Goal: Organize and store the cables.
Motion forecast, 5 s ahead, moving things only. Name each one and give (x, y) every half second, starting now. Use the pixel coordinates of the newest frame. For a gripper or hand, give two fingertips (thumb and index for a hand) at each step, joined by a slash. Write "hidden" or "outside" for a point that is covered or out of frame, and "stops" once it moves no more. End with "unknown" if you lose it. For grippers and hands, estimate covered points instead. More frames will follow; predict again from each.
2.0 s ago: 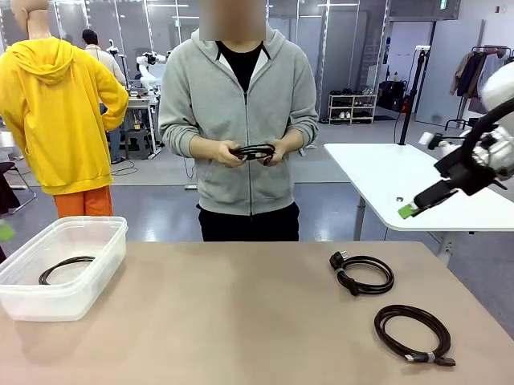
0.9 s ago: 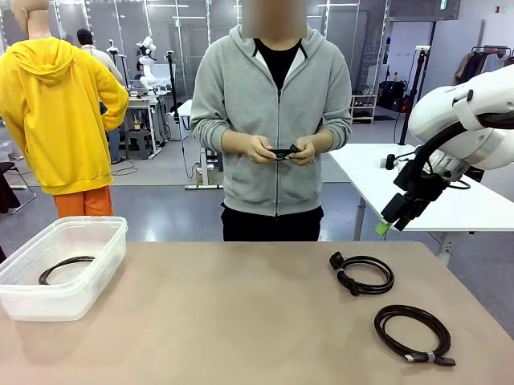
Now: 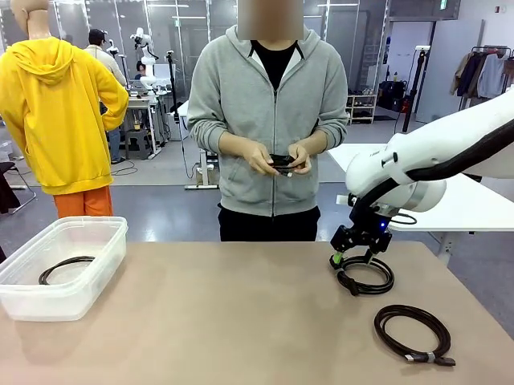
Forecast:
coiled black power cord: (363, 274) (363, 274) (363, 274) (362, 274) (358, 272) (360, 264) (364, 254) (364, 257) (337, 259) (275, 269) (241, 276)
small coiled black cable: (282, 164) (276, 158) (275, 160) (276, 160) (279, 158) (278, 155) (275, 153) (274, 154) (268, 154) hidden (274, 142)
hand on the left: (272, 162)/(278, 172) (269, 156)/(274, 165) (269, 158)/(275, 170) (273, 158)/(278, 169) (274, 154)/(280, 163) (273, 150)/(279, 159) (272, 147)/(277, 156) (272, 148)/(275, 153) (264, 148)/(270, 155) (257, 143)/(258, 152) (279, 124)/(278, 133)
hand on the right: (290, 164)/(293, 172) (284, 154)/(282, 162) (279, 160)/(276, 168) (284, 158)/(282, 168) (284, 155)/(281, 163) (284, 151)/(280, 159) (284, 146)/(279, 156) (281, 147)/(277, 153) (274, 148)/(272, 155) (276, 140)/(273, 147) (283, 123)/(280, 130)
robot's right gripper: (366, 263)/(338, 261) (356, 274)/(326, 272) (347, 275)/(326, 276) (343, 278)/(333, 278) (340, 277)/(334, 277) (339, 256)/(333, 256) (341, 254)/(334, 254) (341, 257)/(335, 257) (310, 262)/(304, 263) (253, 275)/(247, 277) (218, 287)/(211, 289)

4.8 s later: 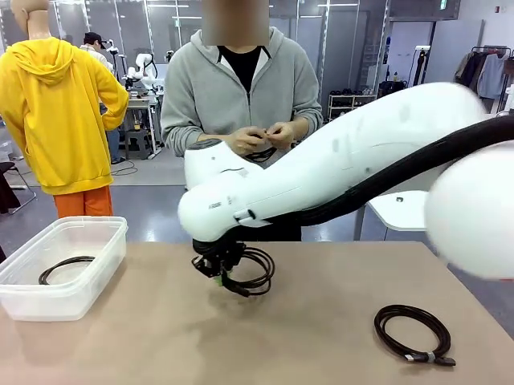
coiled black power cord: (245, 271) (235, 284) (234, 291) (233, 298) stops
small coiled black cable: (260, 149) (294, 131) hidden hidden hidden hidden (308, 166) (281, 159) (258, 154) (263, 156) (276, 157)
small gray cable tie: (399, 199) hidden hidden (399, 199) (394, 201) hidden (299, 145) (276, 138) (256, 134) (265, 138) (282, 144)
hand on the left: (265, 132)/(264, 141) (300, 111)/(299, 120) (343, 155)/(347, 157) (386, 200)/(396, 195) (392, 200)/(398, 199) (377, 178)/(379, 185) (321, 151)/(322, 156) (276, 131)/(276, 137) (255, 131)/(257, 138) (263, 137)/(267, 144) (279, 138)/(283, 146)
hand on the right: (269, 131)/(267, 137) (304, 111)/(300, 120) outside outside outside (373, 143)/(376, 151) (335, 150)/(333, 158) (286, 140)/(284, 148) (258, 131)/(259, 139) (267, 134)/(267, 142) (285, 139)/(281, 147)
robot's left gripper: outside outside outside outside outside outside outside outside outside (97, 263)/(87, 248) (200, 289)/(182, 270)
robot's right gripper: (227, 280)/(221, 282) (222, 290)/(204, 297) (229, 280)/(201, 289) (257, 247)/(235, 254) (317, 224)/(289, 229) (379, 228)/(356, 237) (419, 226)/(407, 244) (458, 240)/(448, 261) (446, 242)/(437, 264) stops

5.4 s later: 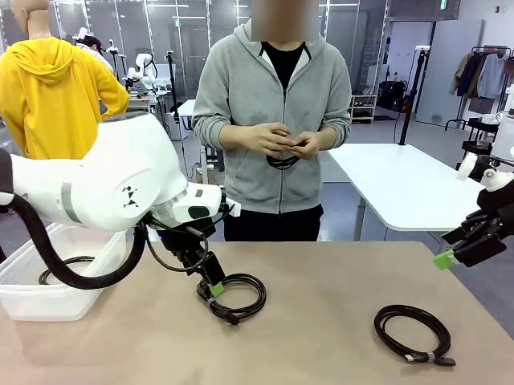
robot's left gripper: (217, 290)/(195, 270) (216, 275)/(183, 266) (219, 264)/(182, 261) (218, 263)/(182, 260) (226, 275)/(188, 277) (227, 280)/(190, 291) (225, 288)/(190, 301) (223, 297)/(191, 309) (212, 306)/(205, 309) (214, 304)/(206, 307) (213, 298)/(206, 301)

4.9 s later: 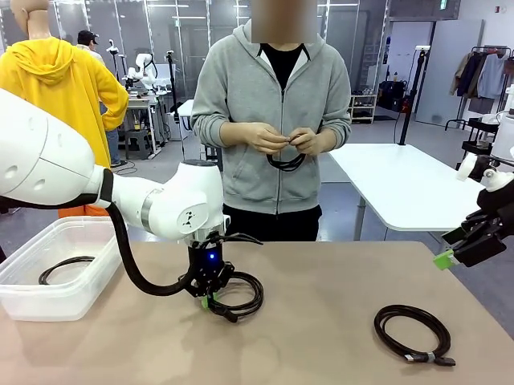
coiled black power cord: (233, 295) (227, 276) (221, 257) (190, 237) (159, 217) (79, 218) (68, 236) (68, 252) (67, 265) (66, 274) (66, 274)
small coiled black cable: (286, 156) (286, 156) (287, 156) (288, 150) (290, 144) (294, 146) (301, 160) (318, 188) (337, 224) (343, 268) (341, 281)
small gray cable tie: (288, 140) (289, 141) (289, 142) (291, 138) (293, 135) (296, 137) (297, 153) (306, 184) (320, 225) (322, 269) (320, 278)
hand on the left: (284, 137)/(289, 141) (285, 137)/(290, 142) (286, 137)/(290, 143) (290, 134)/(291, 140) (293, 130)/(292, 136) (294, 131)/(296, 136) (293, 148)/(293, 155) (279, 184)/(276, 194) (257, 217)/(254, 226) (247, 204)/(244, 213) (250, 212)/(247, 221)
hand on the right: (291, 136)/(290, 144) (291, 138)/(292, 145) (291, 140)/(293, 146) (293, 136)/(293, 142) (296, 132)/(293, 139) (299, 132)/(297, 138) (307, 151)/(302, 161) (329, 184)/(323, 195) (355, 222)/(354, 230) (362, 260)/(371, 272) (353, 252)/(365, 268)
robot's left gripper: (212, 302)/(206, 304) (207, 268)/(200, 270) (196, 258)/(189, 259) (197, 260)/(189, 262) (137, 219)/(130, 220) (48, 222)/(41, 224) (50, 233)/(43, 234) (44, 259)/(36, 260) (62, 253)/(32, 257) (70, 248)/(33, 252) (68, 248)/(31, 252)

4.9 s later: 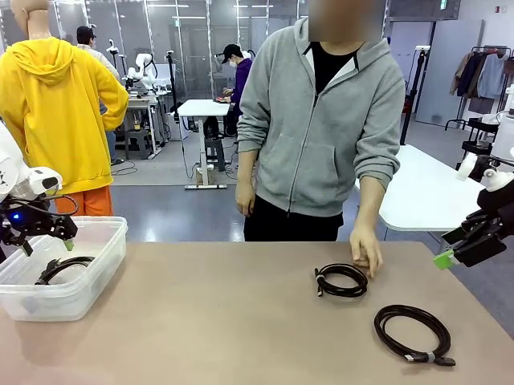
hand on the left: (251, 207)/(248, 216) (243, 234)/(240, 242) (239, 239)/(234, 249) (226, 234)/(223, 244) (230, 218)/(227, 228) (232, 218)/(229, 227) (213, 225)/(211, 233) (185, 231)/(183, 239) (187, 235)/(183, 244) (195, 234)/(192, 243) (200, 235)/(197, 244)
hand on the right: (357, 258)/(372, 277) (338, 225)/(338, 233) (322, 212)/(321, 219) (315, 224)/(315, 232) (322, 226)/(321, 234) (323, 227)/(322, 235) (302, 230)/(302, 238) (273, 232)/(274, 240) (272, 232)/(272, 239) (279, 234)/(281, 242) (283, 235)/(285, 243)
robot's left gripper: (68, 248)/(31, 252) (68, 248)/(31, 252) (68, 248)/(31, 252) (66, 236)/(30, 238) (40, 218)/(15, 213) (23, 219)/(13, 209) stops
robot's right gripper: (447, 242)/(438, 264) (447, 242)/(438, 264) (447, 242)/(438, 264) (447, 242)/(438, 264) (447, 242)/(438, 264) (447, 242)/(438, 264) (443, 266)/(449, 298) (436, 316)/(468, 355) (421, 329)/(444, 365) (423, 352)/(436, 375) (428, 357)/(435, 369)

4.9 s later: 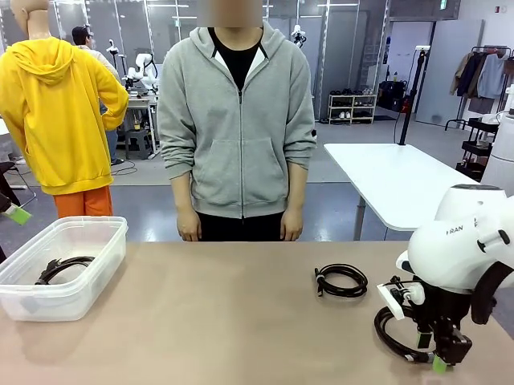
coiled black HDMI cable: (414, 335) (416, 337) (410, 297) (351, 271) (286, 269) (264, 290) (242, 310) stops
robot's left gripper: (25, 220)/(13, 211) (25, 220)/(13, 211) (25, 220)/(13, 210) (25, 220)/(13, 210) (25, 220)/(13, 210) (25, 220)/(13, 210) (25, 220)/(13, 210) (47, 222)/(39, 209) (128, 232)/(123, 217) (205, 272)/(196, 254) (222, 281)/(211, 261)
robot's right gripper: (425, 351)/(439, 374) (431, 360)/(434, 366) (428, 327)/(431, 332) (376, 290)/(378, 295) (264, 278)/(264, 283) (238, 314)/(238, 319) (243, 305)/(239, 328) (263, 273)/(255, 301) (359, 245)/(357, 272) (466, 245)/(480, 278) (488, 247)/(503, 279)

